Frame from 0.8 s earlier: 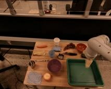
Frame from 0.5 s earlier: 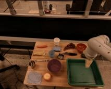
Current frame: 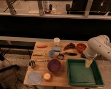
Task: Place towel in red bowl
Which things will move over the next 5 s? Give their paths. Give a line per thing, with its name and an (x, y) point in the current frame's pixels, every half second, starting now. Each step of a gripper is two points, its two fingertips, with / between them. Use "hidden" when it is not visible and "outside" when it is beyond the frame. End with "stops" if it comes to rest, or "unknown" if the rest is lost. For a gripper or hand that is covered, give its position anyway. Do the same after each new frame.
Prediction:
robot's right gripper: (87, 65)/(84, 53) (87, 65)/(84, 53) (87, 65)/(84, 53) (86, 66)/(83, 53) (82, 68)/(78, 55) (77, 71)/(72, 57) (72, 74)/(67, 60) (68, 77)/(63, 63) (64, 80)/(59, 65) (60, 82)/(56, 67) (57, 83)/(53, 68)

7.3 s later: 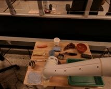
robot's right gripper: (45, 85)/(41, 71) (42, 85)/(39, 71) (42, 85)/(39, 71) (39, 84)/(35, 70) (35, 84)/(31, 71) (34, 85)/(30, 72) (34, 85)/(31, 72) (35, 85)/(31, 72) (35, 85)/(31, 73) (35, 84)/(32, 74) (35, 83)/(32, 75)

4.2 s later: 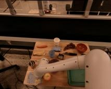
light blue towel: (35, 78) (34, 77) (34, 77) (34, 76) (34, 76) (34, 76) (34, 76) (33, 76) (35, 73) (37, 70) (41, 66)
robot's right gripper: (35, 84)/(32, 74) (35, 84)/(32, 74) (35, 83)/(32, 75) (35, 83)/(32, 75) (35, 83)/(32, 76) (35, 83)/(32, 76) (34, 82)/(32, 77) (33, 80)/(33, 79) (33, 78)/(33, 77) (33, 74)/(32, 73) (37, 69)/(37, 68)

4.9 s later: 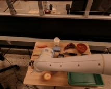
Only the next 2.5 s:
light blue towel: (39, 67) (52, 61) (53, 62) (53, 58) (62, 53) (65, 50)
robot's right gripper: (36, 70)/(36, 69) (47, 64)/(47, 63) (49, 68)/(47, 60) (49, 61)/(49, 59) (58, 54)/(58, 53) (62, 50)/(62, 50)

